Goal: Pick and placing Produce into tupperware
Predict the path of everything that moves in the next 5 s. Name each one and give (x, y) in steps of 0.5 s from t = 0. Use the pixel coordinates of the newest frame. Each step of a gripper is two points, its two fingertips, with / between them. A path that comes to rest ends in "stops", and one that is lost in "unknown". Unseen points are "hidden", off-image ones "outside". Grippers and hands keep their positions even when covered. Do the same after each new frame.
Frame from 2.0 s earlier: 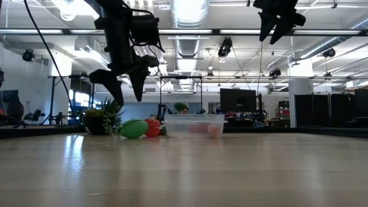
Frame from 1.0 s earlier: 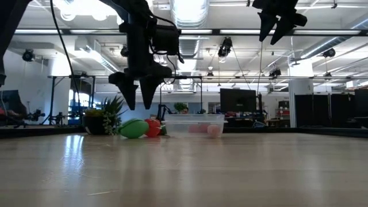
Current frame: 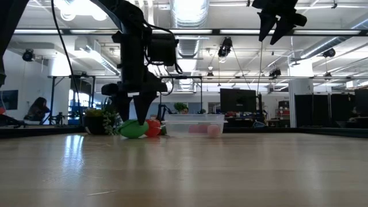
green toy vegetable: (134, 129) (135, 129) (135, 129) (135, 128) (148, 122) (169, 111) (183, 119) (182, 127) (177, 128) stops
robot's left gripper: (126, 123)/(139, 125) (126, 130)/(139, 132) (130, 130)/(143, 131) (131, 130)/(143, 132) (135, 126)/(146, 126) (172, 89)/(182, 83) (179, 107)/(189, 105) (159, 98)/(165, 99) (151, 107)/(145, 109) (154, 112)/(148, 114) (157, 118)/(152, 120)

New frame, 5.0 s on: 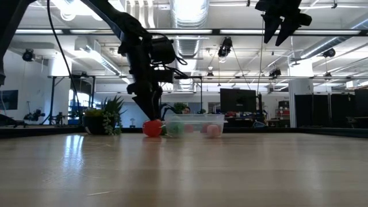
red toy apple: (152, 128) (149, 128) (150, 128) (152, 128) (154, 126) (170, 84) (187, 109) (196, 124) stops
robot's left gripper: (157, 118)/(152, 120) (157, 125)/(152, 128) (149, 132)/(145, 134) (153, 131)/(150, 134) (153, 128)/(151, 131) (170, 89)/(171, 89) (190, 107)/(193, 111) (189, 96)/(193, 100) (158, 115)/(164, 111) (151, 119)/(156, 118) (156, 111)/(158, 112)

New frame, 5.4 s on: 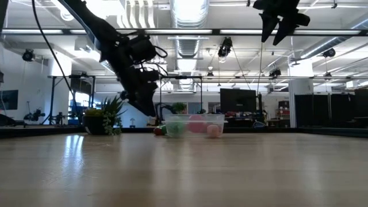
small red strawberry: (159, 131) (159, 131) (160, 131) (160, 131) (161, 131) (161, 130) (165, 126) (175, 119) (184, 120) (185, 129) (185, 130)
robot's left gripper: (149, 116)/(154, 116) (154, 127)/(159, 128) (156, 130)/(161, 131) (154, 129)/(158, 131) (159, 134)/(162, 135) (162, 132)/(164, 132) (159, 116)/(161, 117) (180, 97)/(182, 96) (181, 102)/(183, 103) (168, 108)/(165, 112) (165, 118)/(162, 119)

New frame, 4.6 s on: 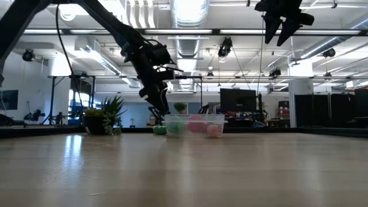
green toy cucumber: (163, 130) (163, 130) (161, 130) (159, 130) (158, 128) (186, 82) (189, 101) (191, 121) (192, 128) stops
robot's left gripper: (168, 110)/(165, 113) (165, 121)/(162, 122) (166, 127)/(163, 129) (163, 133)/(160, 136) (161, 129)/(160, 131) (190, 84)/(189, 83) (202, 98)/(202, 101) (179, 96)/(186, 95) (175, 116)/(185, 113) (174, 128)/(184, 126) (180, 128)/(189, 126)

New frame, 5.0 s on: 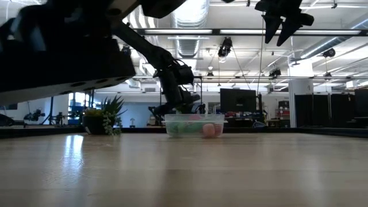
robot's left gripper: (180, 128)/(189, 126) (187, 123)/(196, 120) (190, 124)/(198, 121) (201, 125)/(206, 121) (207, 103)/(212, 101) (203, 116)/(212, 112) (203, 125)/(213, 120) (202, 128)/(212, 123) (203, 129)/(213, 124) (208, 126)/(217, 119) (205, 127)/(214, 121)

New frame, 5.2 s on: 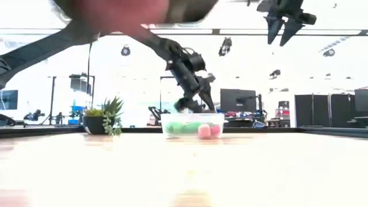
green toy vegetable: (174, 128) (174, 128) (173, 128) (171, 128) (171, 128) (170, 128) (169, 128) (164, 128) (161, 128) stops
red toy apple: (193, 123) (193, 123) (192, 123) (191, 123) (190, 123) (190, 123) (189, 123) (183, 123) (180, 123) stops
green toy cucumber: (190, 128) (190, 128) (188, 128) (187, 128) (186, 128) (186, 128) (184, 128) (179, 128) (175, 128) stops
brown toy potato: hidden (190, 76) (188, 89) (187, 102) (187, 99) (191, 88) (191, 99) (191, 97) (189, 100) (184, 112) (180, 124)
clear plastic container: (193, 125) (193, 125) (191, 125) (190, 125) (190, 125) (190, 125) (188, 125) (182, 125) (179, 125) stops
pink toy peach: (204, 131) (204, 131) (203, 131) (201, 131) (200, 131) (200, 131) (198, 131) (191, 130) (186, 129) stops
robot's left gripper: (205, 116)/(213, 110) (188, 79)/(192, 71) (186, 102)/(190, 95) (183, 107)/(189, 107) (186, 97)/(192, 95) (188, 82)/(194, 78) (189, 105)/(195, 102) (180, 121)/(185, 121) (188, 85)/(194, 83) (180, 103)/(186, 103) (183, 90)/(191, 87)
robot's right gripper: (270, 45)/(280, 46) (273, 45)/(282, 47) (274, 45)/(283, 47) (283, 47)/(291, 47) (280, 47)/(292, 47) (281, 47)/(292, 47) (281, 47)/(292, 47) (281, 47)/(292, 47) (269, 40)/(282, 43) stops

